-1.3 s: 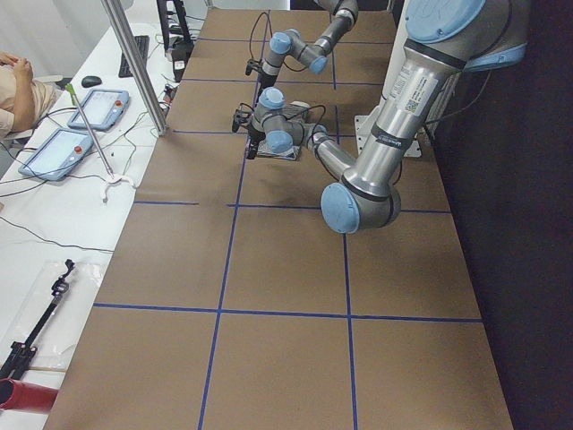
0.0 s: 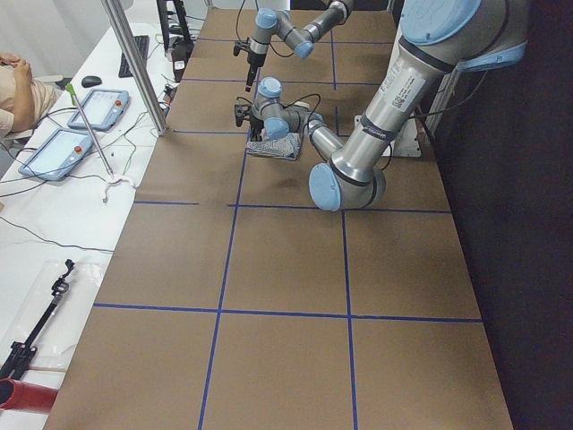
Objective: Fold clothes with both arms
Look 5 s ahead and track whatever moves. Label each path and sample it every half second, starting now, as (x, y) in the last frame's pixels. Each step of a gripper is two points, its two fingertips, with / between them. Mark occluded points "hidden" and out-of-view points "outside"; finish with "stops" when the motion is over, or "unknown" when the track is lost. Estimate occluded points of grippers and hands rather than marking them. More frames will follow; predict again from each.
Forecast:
robot's left gripper: (253, 142)/(252, 138) (252, 137)/(251, 132) (252, 139)/(251, 133) (256, 140)/(255, 133) (259, 138)/(259, 135) (244, 139)/(244, 138) (238, 145)/(238, 143) (239, 144)/(242, 128) (241, 153)/(248, 136) (224, 193)/(240, 176) (204, 227)/(227, 211)
robot's right gripper: (248, 92)/(251, 83) (248, 92)/(251, 83) (249, 93)/(252, 83) (249, 93)/(252, 83) (249, 93)/(252, 84) (250, 94)/(253, 84) (250, 95)/(253, 85) (250, 93)/(253, 84) (256, 70)/(257, 61) (264, 29)/(262, 20) (270, 6)/outside

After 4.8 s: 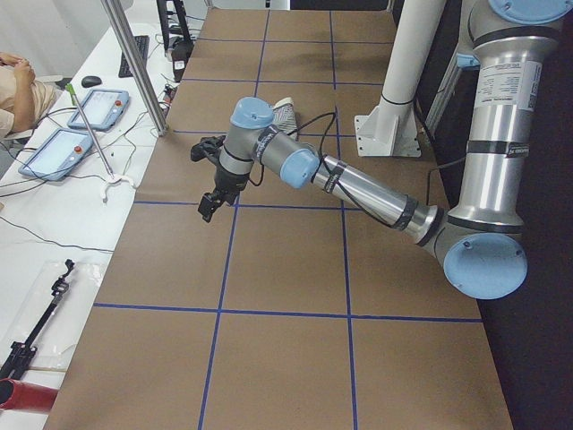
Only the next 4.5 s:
robot's left gripper: (207, 219)/(228, 203) (212, 255)/(233, 234) (234, 312)/(246, 280) (244, 317)/(254, 283) (248, 319)/(258, 285) (252, 314)/(262, 282) stops
robot's right gripper: (268, 10)/(265, 2) (282, 8)/outside (295, 4)/outside (300, 2)/outside stops

